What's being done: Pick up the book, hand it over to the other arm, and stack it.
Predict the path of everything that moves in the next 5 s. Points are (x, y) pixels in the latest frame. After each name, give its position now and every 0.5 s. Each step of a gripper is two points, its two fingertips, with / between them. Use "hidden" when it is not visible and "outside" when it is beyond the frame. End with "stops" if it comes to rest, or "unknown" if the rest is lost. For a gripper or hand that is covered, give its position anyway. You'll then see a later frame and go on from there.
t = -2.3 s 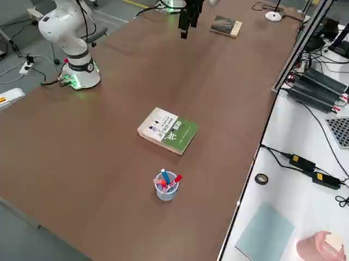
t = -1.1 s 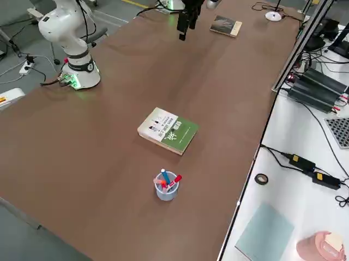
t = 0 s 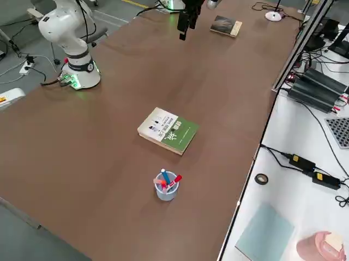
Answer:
robot's left gripper: outside outside (233, 4)/(237, 4) (231, 8)/(235, 10) (230, 12)/(233, 14) (229, 13)/(232, 16) (229, 15)/(231, 17) stops

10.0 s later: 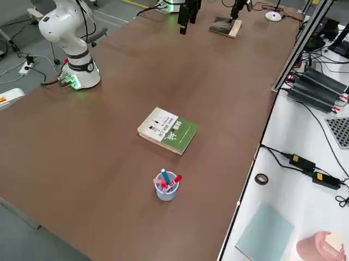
dark book with beige band: (225, 27) (229, 23) (233, 12) (235, 4) (234, 2) (230, 2) (225, 4) (218, 9) (211, 14) (206, 17) (204, 19)
robot's left gripper: (231, 20)/(231, 21) (233, 16)/(234, 17) (240, 3)/(240, 5) outside outside outside outside outside (219, 3)/(218, 5) stops
robot's right gripper: (183, 33)/(192, 23) (183, 33)/(192, 23) (183, 33)/(192, 23) (183, 33)/(191, 23) (182, 33)/(191, 23) (181, 32)/(190, 22) (182, 31)/(192, 18) (182, 34)/(192, 17) (182, 37)/(193, 17) (182, 42)/(191, 23) (178, 48)/(186, 30)

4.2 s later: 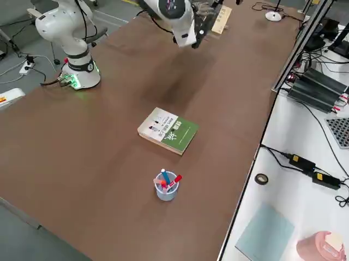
dark book with beige band: (208, 16) (205, 18) (203, 20) (200, 22) (195, 26) (195, 25) (194, 25) (193, 25) stops
robot's left gripper: (217, 4)/(217, 6) (220, 4)/(219, 6) (217, 5)/(217, 7) (212, 10)/(212, 12) (207, 12)/(207, 15) (208, 12)/(208, 15) (206, 11)/(206, 14) (205, 12)/(204, 15) stops
robot's right gripper: (182, 38)/(192, 18) (180, 44)/(189, 25) (178, 49)/(186, 31) (180, 47)/(187, 31) (180, 47)/(186, 30) (180, 47)/(185, 30) (180, 49)/(183, 32) (179, 48)/(182, 31) (180, 47)/(183, 30) (181, 44)/(183, 27) (182, 39)/(184, 29)

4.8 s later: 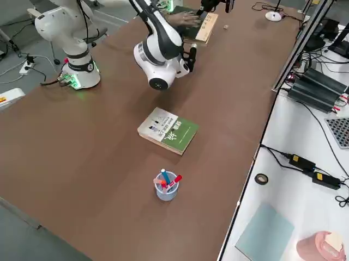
dark book with beige band: (191, 24) (190, 26) (188, 27) (187, 28) (180, 39) (174, 50) (168, 59) (164, 66) (162, 72) (160, 78) (158, 86)
robot's left gripper: (203, 11)/(203, 14) (203, 12)/(203, 14) (203, 11)/(203, 16) (205, 4)/(205, 17) outside/(209, 17) (212, 5)/(215, 20) (223, 10)/(229, 20) outside/(243, 4) outside outside outside
robot's right gripper: (182, 41)/(184, 27) (183, 36)/(183, 32) (182, 34)/(183, 31) (180, 35)/(180, 32) (177, 37)/(178, 34) (167, 52)/(168, 49) (160, 65)/(160, 62) (156, 71)/(157, 68) (154, 74)/(155, 71) (153, 82)/(154, 79) (151, 91)/(151, 88)

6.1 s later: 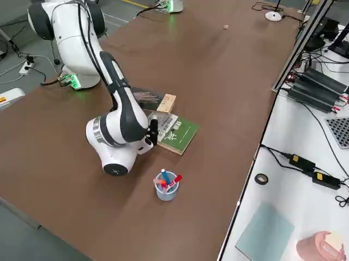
dark book with beige band: (150, 100) (152, 105) (154, 111) (155, 116) (159, 120) (163, 123) (166, 126) (169, 125) stops
robot's right gripper: (142, 106)/(142, 103) (143, 113)/(143, 110) (145, 118)/(145, 115) (147, 120)/(147, 117) (150, 122)/(150, 119) (153, 127)/(153, 124) (157, 130)/(158, 127) (159, 131)/(160, 128) (162, 129)/(162, 126) stops

